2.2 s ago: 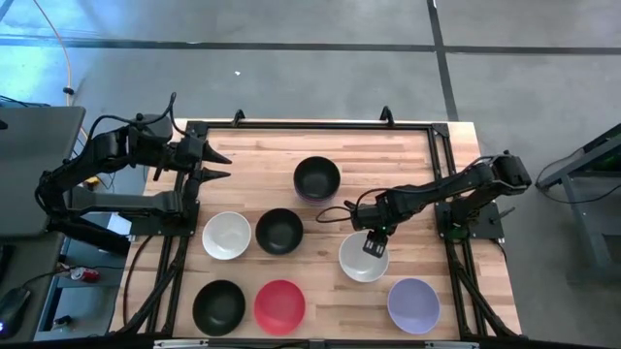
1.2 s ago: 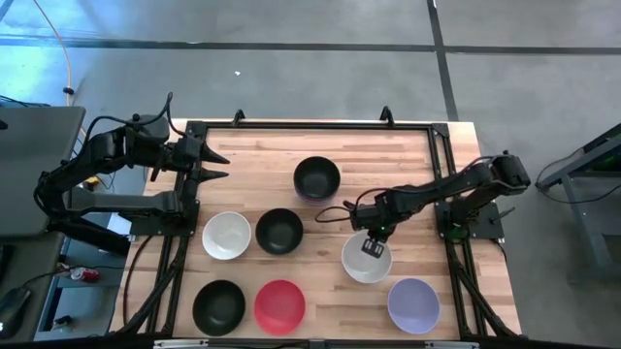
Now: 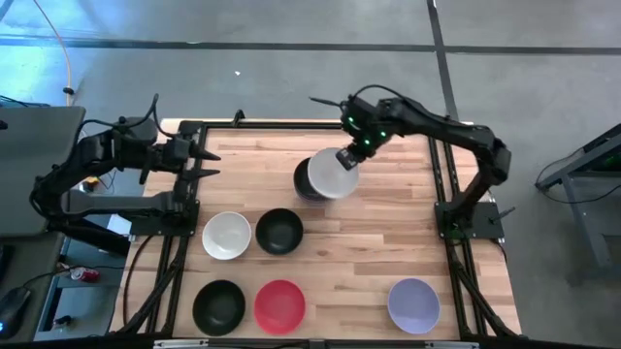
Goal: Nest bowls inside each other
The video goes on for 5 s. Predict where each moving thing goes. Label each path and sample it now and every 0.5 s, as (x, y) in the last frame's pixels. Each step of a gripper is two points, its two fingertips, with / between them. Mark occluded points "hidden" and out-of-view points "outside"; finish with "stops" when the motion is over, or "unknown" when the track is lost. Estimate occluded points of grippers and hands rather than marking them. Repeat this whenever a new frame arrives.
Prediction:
white bowl: (333, 174) (322, 169) (317, 171) (317, 175) stops
robot's left gripper: (222, 160)/(221, 171) (211, 160)/(210, 171) (204, 161)/(204, 173) (210, 167)/(210, 178) (209, 167)/(209, 177) (207, 172)/(206, 183) (212, 182)/(212, 191) (220, 191)/(220, 200) (224, 202)/(224, 210) (231, 210)/(230, 218) (235, 212)/(234, 217)
robot's right gripper: (350, 160)/(350, 160) (338, 154)/(338, 154) (332, 159)/(332, 159) (331, 161)/(331, 161) (328, 164)/(329, 163) (327, 163)/(333, 157) (318, 173)/(319, 165) (317, 201)/(313, 190) (324, 217)/(318, 206) (328, 227)/(321, 216) (333, 236)/(326, 225)

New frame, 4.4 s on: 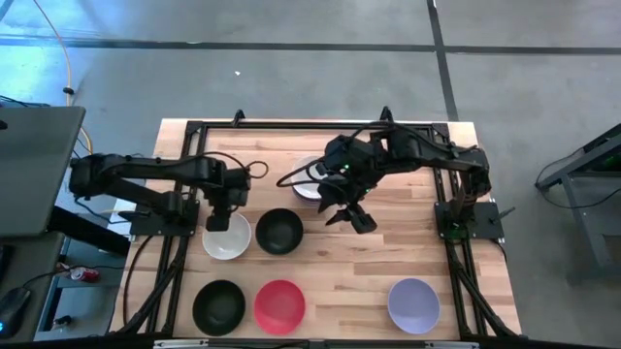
white bowl: (226, 236) (227, 232) (228, 229) (231, 220) (245, 192) (272, 169) (286, 168) (300, 168) (312, 168) (313, 173) (311, 175)
robot's left gripper: (230, 209)/(229, 217) (234, 211)/(233, 218) (235, 212)/(235, 213) (234, 200)/(234, 200) (242, 167)/(242, 167) (276, 145)/(276, 145) (301, 140)/(301, 140) (307, 142)/(307, 142) (316, 147)/(316, 147) (316, 151)/(316, 151) (313, 157)/(313, 157)
robot's right gripper: (327, 225)/(320, 214) (332, 234)/(325, 223) (334, 238)/(327, 227) (336, 238)/(329, 227) (338, 238)/(330, 227) (347, 235)/(341, 224) (356, 239)/(353, 227) (367, 259)/(369, 247) (391, 271)/(398, 262) (399, 277)/(407, 269) (396, 285)/(404, 277)

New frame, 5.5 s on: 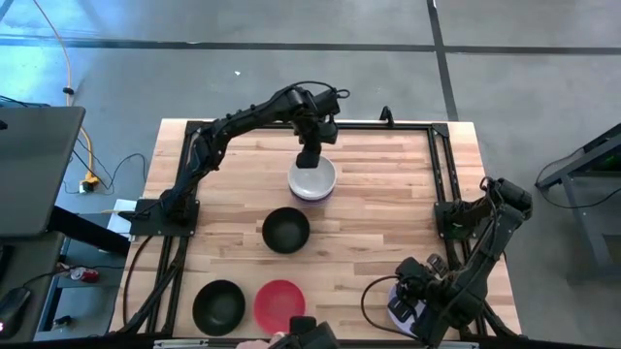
purple bowl: (413, 305) (413, 305) (413, 305) (414, 305) (409, 301) (401, 296) (391, 283) (378, 257) (369, 223) (359, 186) (341, 172)
robot's left gripper: (319, 151)/(318, 158) (316, 142)/(313, 153) (309, 133)/(306, 146) (308, 138)/(304, 151) (305, 142)/(301, 155) (294, 140)/(290, 153) (268, 117)/(265, 132) (239, 122)/(237, 139) (238, 131)/(236, 147) (247, 139)/(244, 155) (249, 142)/(246, 157)
robot's right gripper: (397, 285)/(405, 277) (419, 289)/(428, 283) (428, 295)/(437, 289) (432, 295)/(440, 289) (432, 295)/(435, 293) (426, 287)/(427, 287) (412, 270)/(412, 270) (397, 244)/(397, 244) (386, 212)/(386, 212) (379, 169)/(379, 169) (360, 151)/(360, 151)

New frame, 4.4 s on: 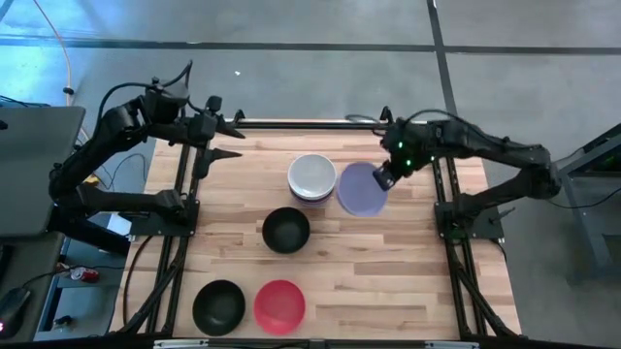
purple bowl: (363, 189) (344, 175) (326, 160) (319, 160) (312, 165) (313, 169) stops
robot's left gripper: (245, 138)/(243, 154) (249, 141)/(246, 157) (237, 139)/(236, 155) (224, 141)/(224, 157) (230, 138)/(231, 153) (230, 139)/(231, 153) (231, 140)/(231, 155) (231, 141)/(231, 156) (231, 141)/(231, 156) (232, 142)/(232, 157) (244, 163)/(244, 174)
robot's right gripper: (379, 176)/(379, 176) (366, 155)/(366, 155) (343, 144)/(343, 144) (337, 151)/(337, 151) (328, 151)/(328, 151) (330, 158)/(330, 158) (331, 159)/(331, 159) (332, 163)/(332, 163) (326, 163)/(327, 162) (325, 162)/(329, 159) (316, 143)/(318, 139)

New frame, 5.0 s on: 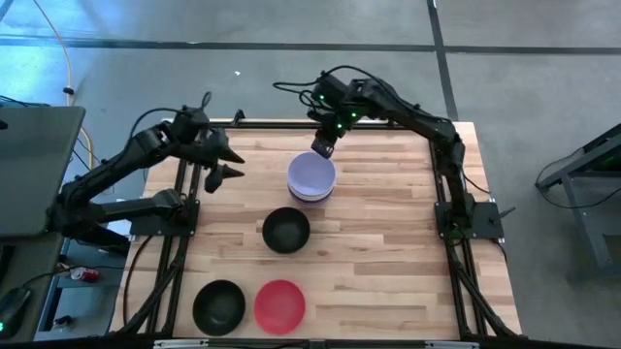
black bowl: (286, 230) (286, 230) (286, 230) (286, 230) (286, 230) (281, 226) (275, 221) (273, 210) (278, 191) (290, 182) (303, 173)
robot's left gripper: (244, 163)/(244, 174) (261, 184)/(262, 194) (268, 201)/(268, 212) (271, 201)/(274, 211) (276, 203)/(280, 212) (274, 207)/(275, 208) (268, 205)/(268, 205) (265, 194)/(265, 194) (277, 166)/(277, 166) (299, 149)/(299, 149) (310, 143)/(310, 143)
robot's right gripper: (316, 143)/(318, 139) (306, 154)/(306, 148) (301, 166)/(299, 159) (301, 166)/(299, 159) (306, 168)/(304, 162) (306, 170)/(304, 164) (314, 167)/(311, 160) (340, 158)/(337, 150) (363, 152)/(360, 143) (375, 150)/(372, 142) (381, 154)/(377, 146)

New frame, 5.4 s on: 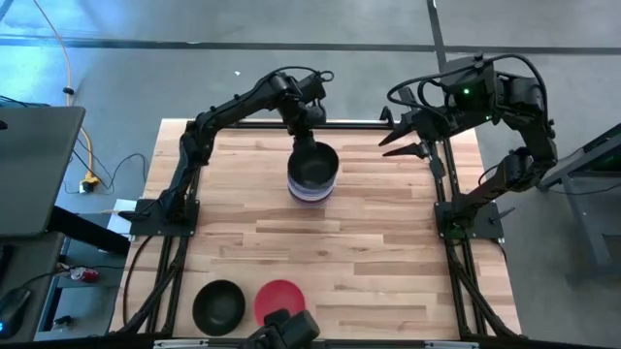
robot's left gripper: (310, 146)/(310, 146) (305, 145)/(305, 145) (308, 154)/(308, 154) (308, 150)/(309, 156) (298, 146)/(299, 158) (293, 172)/(288, 187) (295, 237)/(286, 253) (300, 254)/(292, 269) (293, 268)/(287, 285) (288, 271)/(283, 287) (286, 275)/(282, 290)
robot's right gripper: (382, 156)/(379, 148) (380, 159)/(377, 151) (379, 161)/(375, 153) (382, 162)/(378, 155) (386, 167)/(382, 159) (388, 174)/(384, 166) (390, 178)/(386, 171) (404, 189)/(399, 182) (406, 188)/(401, 180) (402, 189)/(397, 181) (399, 186)/(394, 178)

